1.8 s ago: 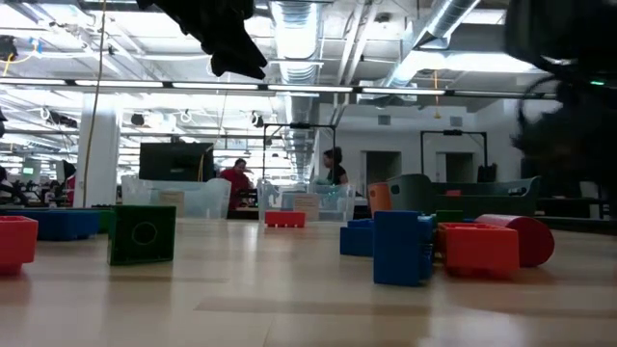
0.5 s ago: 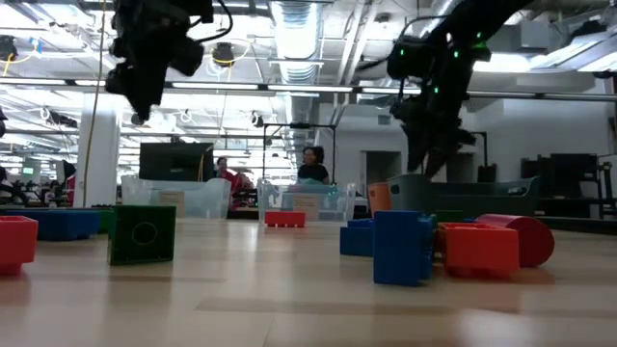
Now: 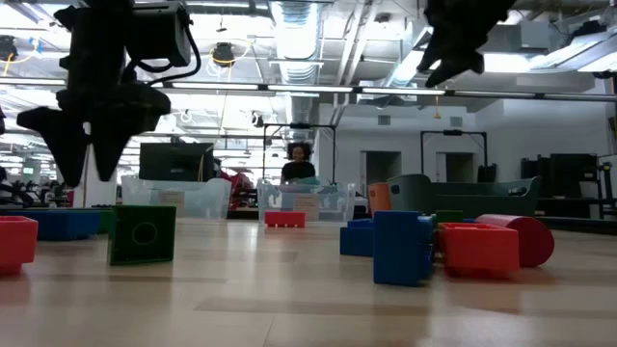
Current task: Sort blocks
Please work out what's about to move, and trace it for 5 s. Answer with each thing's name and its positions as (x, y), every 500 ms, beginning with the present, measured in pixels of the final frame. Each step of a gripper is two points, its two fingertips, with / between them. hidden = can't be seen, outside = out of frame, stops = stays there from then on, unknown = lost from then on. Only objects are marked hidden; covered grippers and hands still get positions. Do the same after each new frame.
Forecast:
green block: (101, 221) (101, 221) (110, 215) (151, 189) (183, 167) (194, 159) (193, 174) hidden hidden hidden hidden
robot's left gripper: (76, 185)/(106, 181) (92, 209)/(128, 208) (85, 228)/(113, 231) (119, 221)/(131, 221) (219, 158)/(228, 154) (197, 166)/(205, 164) (197, 179)/(213, 179) (244, 132)/(245, 122) (246, 122)/(246, 108) (240, 114)/(240, 99) (239, 115)/(239, 102)
robot's right gripper: (418, 70)/(427, 85) (427, 59)/(433, 74) (428, 61)/(434, 76) (431, 63)/(439, 79) (430, 62)/(441, 76) (407, 77)/(422, 89) (399, 83)/(416, 96) (430, 83)/(437, 104) (491, 149)/(469, 163) (493, 193)/(457, 197) (500, 227)/(459, 226)

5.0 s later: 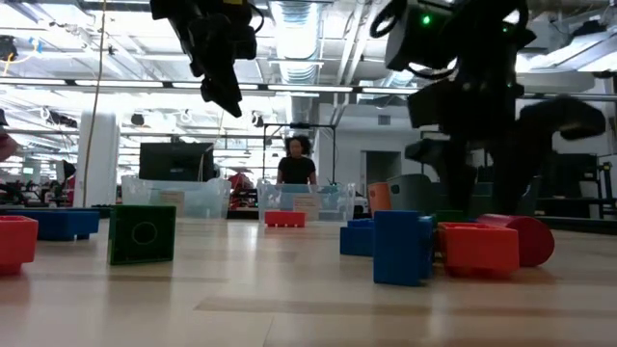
blue block: (474, 229) (474, 229) (416, 205) (358, 181) (300, 157) (303, 172) (304, 174) (303, 205) (303, 212) stops
robot's left gripper: (239, 115)/(239, 102) (233, 119)/(232, 105) (241, 116)/(241, 103) (247, 113)/(249, 100) (245, 114)/(248, 100) (243, 115)/(246, 100) (242, 114)/(246, 98) (223, 120)/(225, 105) (205, 121)/(199, 103) (207, 130)/(203, 112) (168, 124)/(160, 105)
robot's right gripper: (500, 227)/(459, 226) (490, 234)/(469, 233) (432, 176)/(423, 179) (329, 157)/(331, 159) (303, 165)/(308, 167) (305, 180)/(310, 182) (307, 180)/(314, 182) (305, 179)/(318, 183) (307, 161)/(319, 166) (279, 171)/(290, 177) (282, 187)/(291, 190)

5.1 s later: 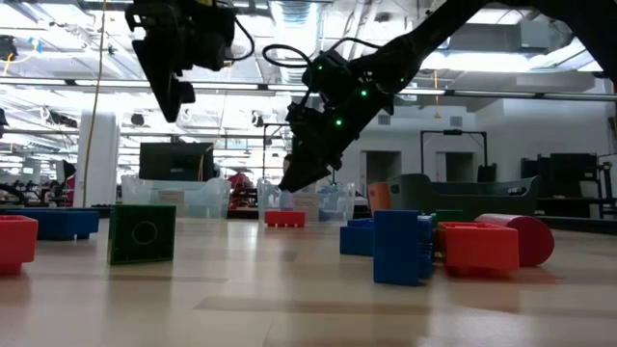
long red studded block: (285, 219) (286, 219) (286, 219) (293, 182) (339, 158) (397, 167) hidden hidden hidden hidden hidden
robot's left gripper: (167, 120)/(159, 101) (159, 110)/(151, 91) (155, 108)/(148, 90) (155, 111)/(148, 94) (199, 106)/(193, 92) (220, 101)/(219, 86) (218, 101)/(219, 85) (214, 99)/(214, 79) (209, 113)/(210, 95) (229, 108)/(227, 92) (231, 108)/(225, 95)
robot's right gripper: (282, 187)/(291, 189) (288, 216)/(298, 217) (296, 223)/(302, 222) (304, 182)/(307, 184) (348, 154)/(351, 157) (404, 165)/(410, 168) (419, 186)/(431, 188) (408, 140)/(417, 145) (404, 101)/(409, 116) (532, 152)/(547, 168) outside

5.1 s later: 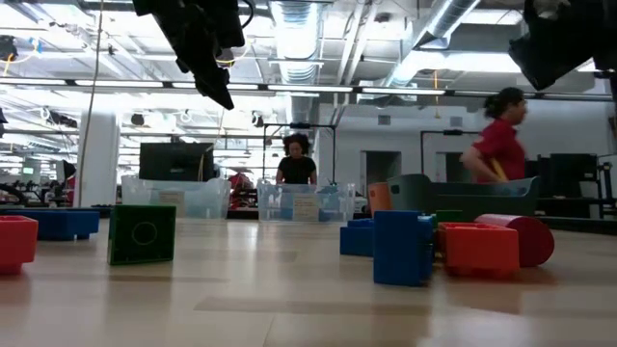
dark red block: hidden hidden hidden hidden hidden (613, 232) (605, 238) (603, 239) (590, 232) (524, 196) (471, 168)
robot's right gripper: outside outside outside outside outside outside (514, 144)/(517, 148) outside/(596, 192) outside (564, 206)/(555, 206) (476, 181)/(481, 180)

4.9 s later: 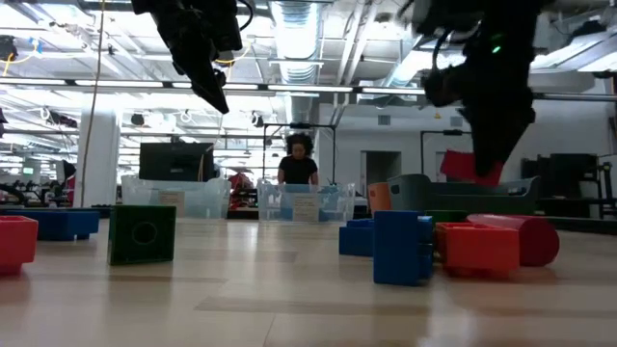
robot's left gripper: (226, 112)/(220, 100) (214, 117)/(209, 103) (211, 118)/(207, 104) (215, 116)/(212, 103) (166, 143)/(158, 127) (180, 141)/(171, 125) (180, 141)/(171, 125) (168, 143)/(158, 126) (168, 143)/(158, 126) (170, 142)/(159, 126) (178, 144)/(169, 131)
robot's right gripper: (482, 176)/(486, 177) (456, 186)/(467, 186) (452, 159)/(472, 165) (471, 128)/(493, 141) (546, 131)/(568, 150) outside outside outside outside outside outside

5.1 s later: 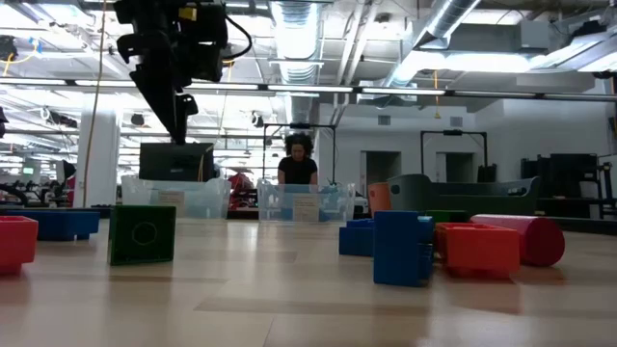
bright red block: hidden hidden hidden hidden hidden hidden (615, 229) (615, 229) (615, 225) (562, 204) (492, 227)
robot's left gripper: (181, 144)/(172, 131) (194, 145)/(190, 139) (191, 146)/(193, 139) (190, 146)/(193, 139) (190, 147)/(193, 139) (189, 147)/(192, 139) (184, 148)/(189, 139) (169, 150)/(172, 142) stops
robot's right gripper: outside outside outside outside outside outside outside outside outside outside (482, 127)/(483, 130)

